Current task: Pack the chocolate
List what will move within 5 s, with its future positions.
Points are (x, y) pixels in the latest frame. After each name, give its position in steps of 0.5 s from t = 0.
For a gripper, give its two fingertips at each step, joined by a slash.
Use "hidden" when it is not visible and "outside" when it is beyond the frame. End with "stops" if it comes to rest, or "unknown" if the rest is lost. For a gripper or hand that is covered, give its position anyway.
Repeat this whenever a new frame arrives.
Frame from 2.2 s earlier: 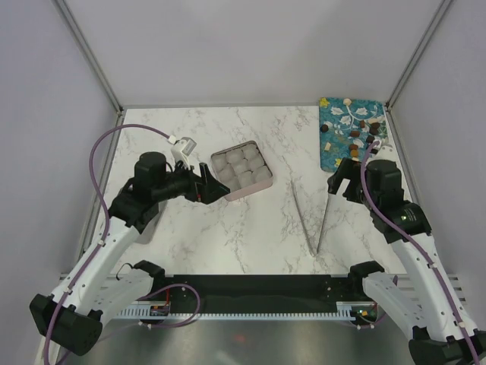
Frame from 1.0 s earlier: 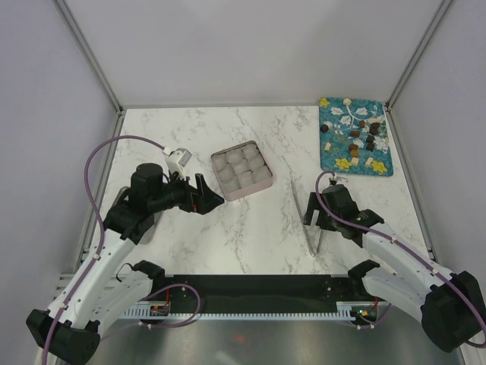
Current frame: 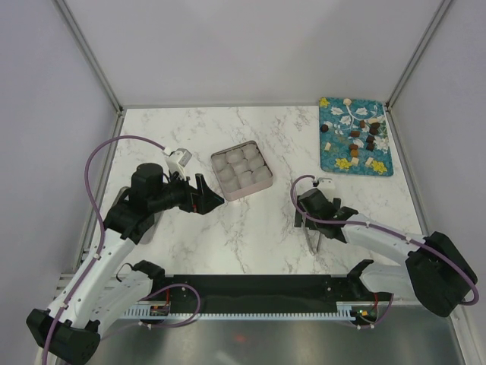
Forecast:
metal tongs: (312, 218) (311, 217) (310, 189) (326, 161) (338, 146) (335, 143) (334, 144) (330, 145) (285, 156) (270, 163) (267, 161)
robot's left gripper: (204, 194)/(223, 199) (204, 194)/(223, 199) (205, 195)/(223, 199) (206, 197)/(224, 201) (204, 199)/(223, 202) (204, 199)/(223, 202) (204, 199)/(223, 202) (200, 196)/(220, 198) (193, 193)/(214, 199) (188, 192)/(210, 198) (188, 193)/(210, 198)
robot's right gripper: (299, 219)/(324, 220) (299, 219)/(320, 220) (301, 193)/(318, 193) (332, 156)/(346, 157) (330, 156)/(340, 158) (330, 153)/(340, 155) (331, 156)/(340, 158) (327, 152)/(335, 153) (280, 159)/(287, 158) (266, 164)/(273, 163) (264, 162)/(272, 160)

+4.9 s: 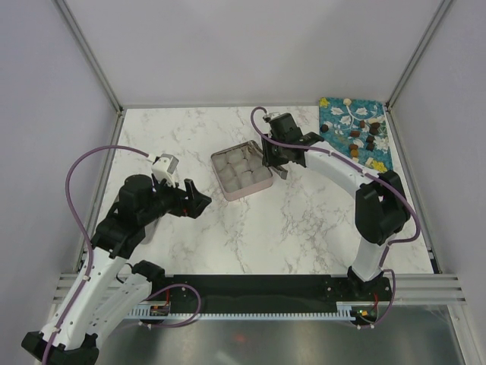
metal tongs: (267, 162) (270, 154) (316, 135) (354, 147) (360, 158) (357, 163) (344, 161) (328, 158) (284, 153) (245, 164) (243, 168)
robot's left gripper: (188, 193)/(210, 198) (188, 193)/(210, 198) (188, 192)/(209, 198) (187, 192)/(209, 198) (187, 192)/(209, 198) (188, 193)/(210, 199) (188, 193)/(210, 199) (188, 193)/(210, 199) (186, 192)/(208, 198) (179, 191)/(203, 196) (178, 191)/(201, 195)
robot's right gripper: (264, 162)/(271, 161) (265, 156)/(275, 154) (306, 138)/(316, 138) (347, 165)/(360, 169) (354, 169)/(367, 173) (351, 171)/(362, 175) (350, 172)/(359, 175) (335, 165)/(343, 167) (279, 155)/(287, 154) (241, 166)/(248, 165) (242, 170)/(249, 168)

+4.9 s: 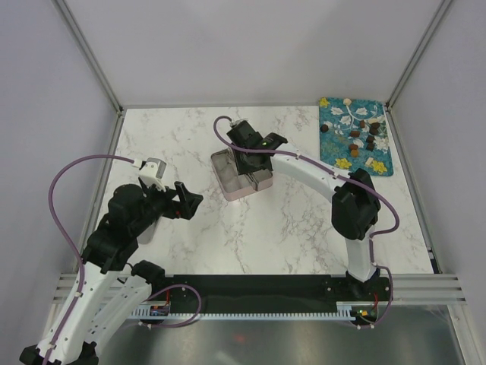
metal tongs: (243, 168) (248, 166) (283, 152) (319, 139) (353, 146) (357, 151) (355, 156) (353, 160) (337, 156) (281, 156) (242, 165)
robot's right gripper: (241, 170)/(248, 168) (242, 169)/(250, 166) (241, 166)/(251, 164) (297, 137)/(308, 137) (348, 158)/(361, 162) (350, 163)/(363, 167) (350, 165)/(362, 169) (348, 166)/(356, 169) (340, 161)/(348, 164) (274, 156)/(282, 155) (235, 169)/(242, 168)

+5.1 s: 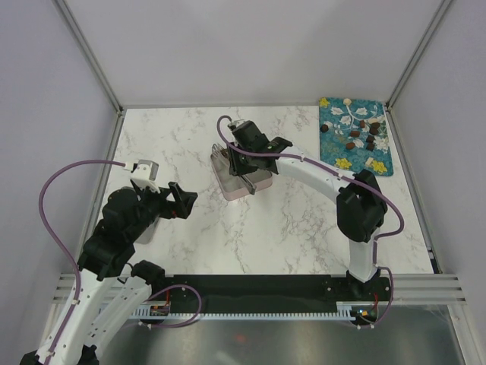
metal tongs: (234, 169) (234, 171) (238, 167) (261, 153) (324, 144) (348, 144) (349, 148) (348, 154) (345, 154) (325, 157) (282, 168)
robot's right gripper: (232, 171)/(239, 169) (231, 174)/(239, 172) (231, 172)/(241, 169) (263, 147)/(273, 145) (337, 146)/(350, 148) (342, 156)/(356, 158) (342, 158)/(355, 161) (344, 160)/(355, 163) (342, 160)/(349, 162) (325, 158)/(332, 158) (276, 172)/(283, 171)

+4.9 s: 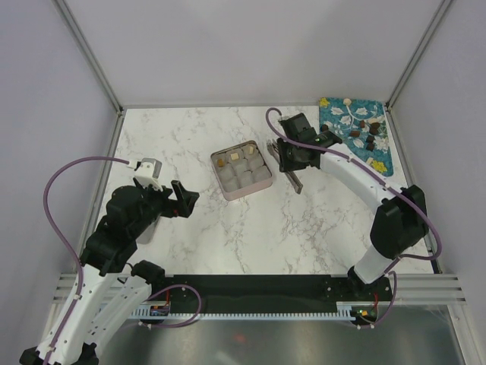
metal tongs: (285, 167) (270, 175) (266, 176) (265, 170) (272, 159) (339, 140) (366, 155) (371, 159) (370, 159) (363, 159) (320, 154)
robot's right gripper: (282, 169)/(289, 168) (268, 178)/(275, 176) (264, 180)/(272, 178) (263, 177)/(273, 174) (269, 161)/(279, 158) (340, 150)/(350, 152) (364, 169)/(375, 173) (362, 170)/(373, 174) (363, 170)/(371, 173) (355, 169)/(361, 172) (312, 152)/(319, 152)

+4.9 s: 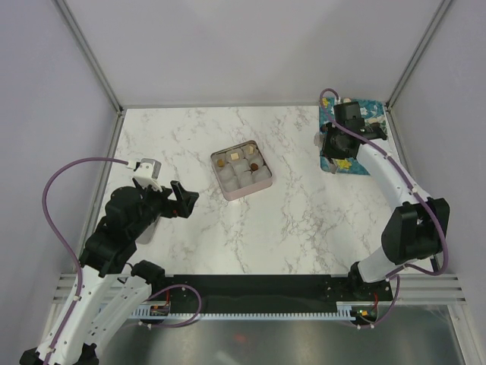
metal tongs: (326, 152) (282, 167) (257, 175) (262, 166) (287, 147) (346, 134) (371, 135) (375, 143) (372, 150) (356, 151) (339, 152)
robot's right gripper: (322, 154)/(329, 155) (269, 167)/(275, 166) (255, 179)/(261, 178) (249, 175)/(259, 173) (278, 155)/(287, 154) (347, 140)/(360, 143) (367, 148)/(380, 153) (368, 155)/(380, 159) (366, 158)/(375, 161) (353, 157)/(361, 159) (339, 156)/(346, 157)

